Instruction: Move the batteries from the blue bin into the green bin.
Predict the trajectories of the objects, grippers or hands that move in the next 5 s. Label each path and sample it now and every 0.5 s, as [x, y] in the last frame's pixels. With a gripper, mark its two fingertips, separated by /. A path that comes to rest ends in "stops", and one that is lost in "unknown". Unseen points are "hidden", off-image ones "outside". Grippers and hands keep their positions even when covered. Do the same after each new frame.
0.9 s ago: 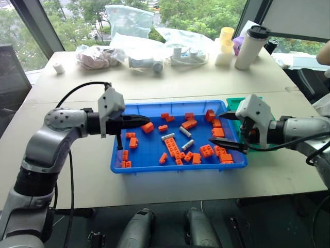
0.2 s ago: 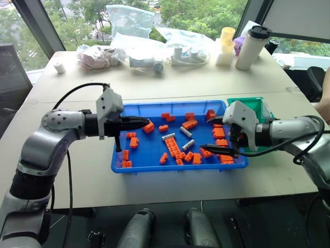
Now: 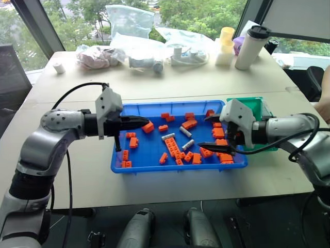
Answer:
silver battery: [168, 137] [168, 137] [170, 134] [191, 117] [212, 100] [258, 123] [245, 135] hidden hidden [245, 135] [244, 133]
silver battery: [185, 132] [185, 132] hidden hidden [178, 136] [176, 136] [176, 136] [177, 136] [179, 137] [205, 117] hidden
silver battery: [188, 145] [188, 145] [187, 145] [194, 145] [200, 146] stops
long orange brick: [172, 147] [172, 147] [171, 147] [175, 147] [179, 148] [177, 148] [177, 148] [177, 148] [176, 150] stops
small orange brick: [196, 159] [196, 159] [196, 158] [201, 159] [207, 160] stops
small orange brick: [189, 157] [188, 156] [188, 156] [193, 158] [198, 160] stops
small orange brick: [180, 156] [180, 156] [179, 156] [183, 156] [188, 156] stops
small orange brick: [179, 162] [179, 162] [179, 162] [186, 162] [192, 162] stops
left gripper: [150, 120]/[149, 121] [150, 120]/[149, 122] [150, 121]/[150, 123] [151, 121]/[151, 123] [152, 121]/[151, 123] [156, 121]/[155, 123] [156, 120]/[156, 121] [154, 121]/[153, 122] [153, 121]/[153, 123] [154, 121]/[154, 123] [159, 120]/[158, 122]
right gripper: [204, 119]/[197, 144] [175, 118]/[166, 138] [170, 126]/[164, 139] [188, 110]/[187, 119] [207, 93]/[210, 99] [248, 111]/[247, 121] [217, 100]/[201, 118] [180, 120]/[168, 134] [176, 129]/[173, 136] [197, 109]/[198, 114] [239, 107]/[228, 116]

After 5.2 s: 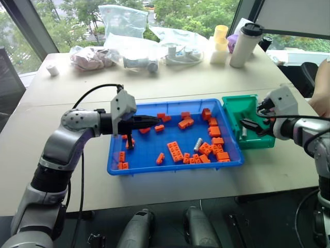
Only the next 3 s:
silver battery: [199, 145] [199, 145] [203, 131] [208, 114] [213, 97] [244, 114] [253, 137]
right gripper: [257, 110]/[240, 121] [203, 127]/[191, 144] [207, 120]/[197, 134] [209, 109]/[201, 119] [211, 98]/[206, 103] [248, 96]/[235, 105] [262, 99]/[243, 115]

